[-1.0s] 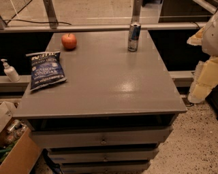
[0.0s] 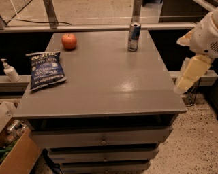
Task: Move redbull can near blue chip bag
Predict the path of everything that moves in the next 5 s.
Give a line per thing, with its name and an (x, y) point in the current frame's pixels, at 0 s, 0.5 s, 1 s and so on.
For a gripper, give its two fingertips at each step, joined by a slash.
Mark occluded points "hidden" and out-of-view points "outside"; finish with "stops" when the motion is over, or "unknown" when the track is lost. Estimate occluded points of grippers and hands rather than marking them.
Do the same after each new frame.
robot gripper: (177, 91)/(178, 42) (168, 80)/(173, 39) (160, 69)/(169, 35) (154, 62)/(165, 34) (151, 63)/(161, 36) (142, 61)/(154, 40) (133, 53)/(146, 37) (127, 44)/(139, 32) (125, 37)/(135, 28) (127, 34)/(130, 29) (126, 36)/(129, 31)

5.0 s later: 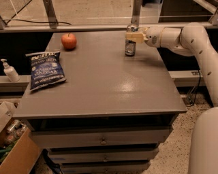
Red Bull can: (131, 40) (120, 39) (117, 39) (103, 40) (81, 43) (71, 49) (69, 55) (68, 59) (67, 60) stops
robot gripper: (126, 36)/(129, 31) (115, 35)/(118, 28) (111, 34)/(114, 28) (97, 36)/(100, 28) (74, 40)/(77, 30) (64, 48)/(67, 37) (62, 55)/(65, 43) (61, 59)/(64, 47) (60, 61)/(63, 49) (61, 64)/(64, 49) (71, 64)/(74, 44)

